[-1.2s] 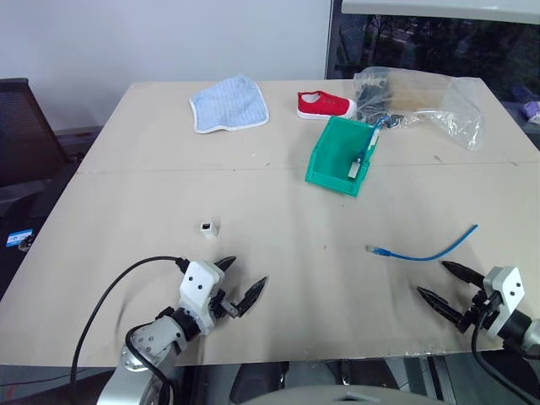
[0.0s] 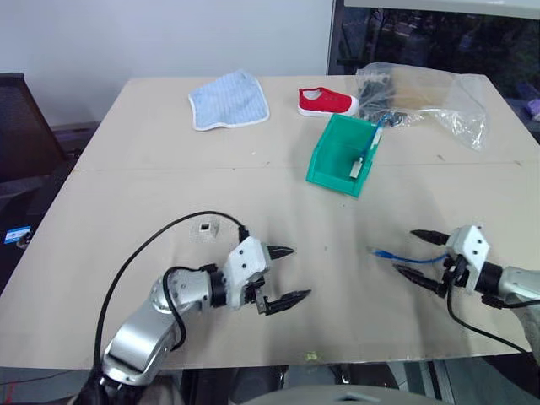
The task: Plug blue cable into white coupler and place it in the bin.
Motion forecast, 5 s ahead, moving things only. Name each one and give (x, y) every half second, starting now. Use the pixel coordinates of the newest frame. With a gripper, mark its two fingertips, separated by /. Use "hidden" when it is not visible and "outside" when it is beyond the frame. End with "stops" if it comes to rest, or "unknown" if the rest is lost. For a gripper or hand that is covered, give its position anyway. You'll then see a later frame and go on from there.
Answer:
blue network cable: (427, 254) (405, 244) (378, 232) (372, 230) (372, 230) (375, 226) (382, 220) (387, 218) (395, 208) (401, 197) (403, 198)
left gripper: (294, 251)/(311, 290) (291, 244)/(303, 285) (283, 237)/(292, 279) (297, 225)/(305, 262) (316, 223)/(321, 245) (330, 230)/(332, 238) (340, 234)/(342, 239) (339, 237)/(341, 245) (308, 209)/(321, 225) (229, 191)/(262, 203) (187, 230)/(215, 228)
right gripper: (410, 231)/(392, 265) (373, 237)/(364, 260) (339, 234)/(337, 244) (361, 221)/(352, 247) (395, 225)/(375, 257) (400, 240)/(377, 267) (369, 240)/(354, 257) (346, 224)/(341, 232) (351, 214)/(347, 219) (357, 205)/(353, 209) (356, 206)/(353, 210)

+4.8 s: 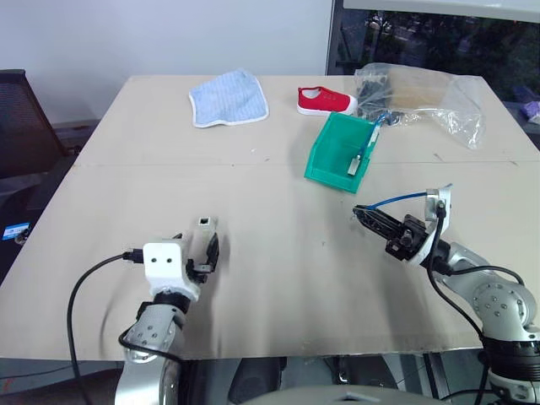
blue network cable: (402, 197) (404, 198) (408, 184) (382, 187) (381, 191) (382, 192) (365, 189) (366, 160) (362, 140) (358, 119) (360, 119)
white coupler: (206, 224) (204, 224) (300, 221) (332, 241) (328, 239) (330, 239) (322, 241) (321, 219) (324, 191) (327, 164) (329, 164)
left gripper: (181, 234)/(216, 232) (197, 224)/(213, 223) (294, 219)/(305, 225) (334, 237)/(337, 250) (334, 235)/(337, 250) (336, 235)/(339, 250) (328, 237)/(332, 251) (329, 222)/(332, 255) (308, 187)/(323, 216) (287, 153)/(314, 176) (272, 175)/(300, 197)
right gripper: (356, 205)/(353, 210) (357, 207)/(353, 211) (349, 204)/(345, 211) (328, 226)/(330, 236) (332, 229)/(332, 239) (334, 230)/(334, 240) (325, 231)/(325, 240) (320, 201)/(318, 209) (344, 152)/(336, 166) (369, 103)/(354, 122) (409, 137)/(384, 160)

